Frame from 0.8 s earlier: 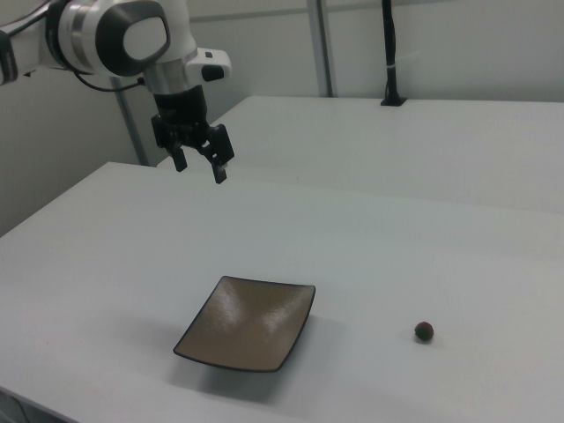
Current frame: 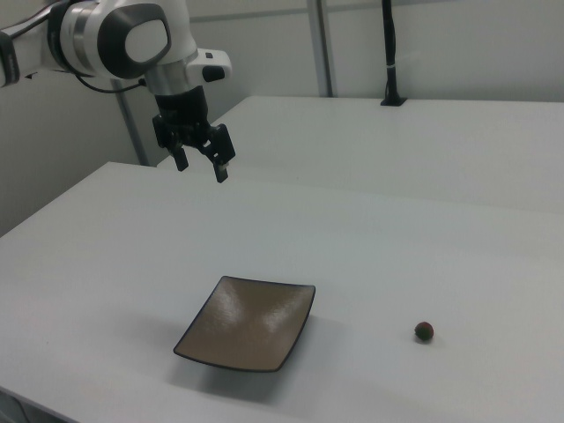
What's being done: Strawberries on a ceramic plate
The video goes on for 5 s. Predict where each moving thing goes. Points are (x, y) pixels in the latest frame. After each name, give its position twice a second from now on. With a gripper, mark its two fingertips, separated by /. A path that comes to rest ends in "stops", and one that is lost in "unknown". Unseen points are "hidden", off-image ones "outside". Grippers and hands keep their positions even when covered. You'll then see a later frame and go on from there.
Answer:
small strawberry: (424, 331) (424, 331) (424, 331) (424, 331) (424, 331) (424, 331) (424, 331) (424, 331) (423, 331) (417, 319) (391, 303)
gripper: (222, 180)/(185, 170) (223, 181)/(184, 173) (227, 178)/(185, 174) (269, 192)/(228, 184) (336, 224)/(293, 215) (384, 260)/(339, 254) (427, 288)/(379, 285) (442, 320)/(400, 319) (435, 337)/(412, 337) (433, 335)/(416, 336) (409, 302)/(391, 303)

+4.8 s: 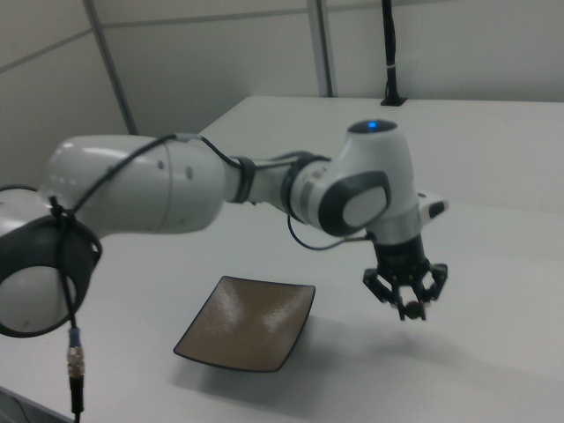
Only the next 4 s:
small strawberry: (412, 310) (353, 289) (293, 269) (261, 282) (248, 314) (248, 331) (251, 331) stops
gripper: (425, 319)/(408, 320) (367, 277)/(349, 278) (304, 263)/(286, 263) (256, 286)/(239, 285) (258, 321)/(241, 320) (263, 331)/(239, 329) (262, 276)/(220, 270) (222, 198)/(179, 192) (197, 175)/(157, 168)

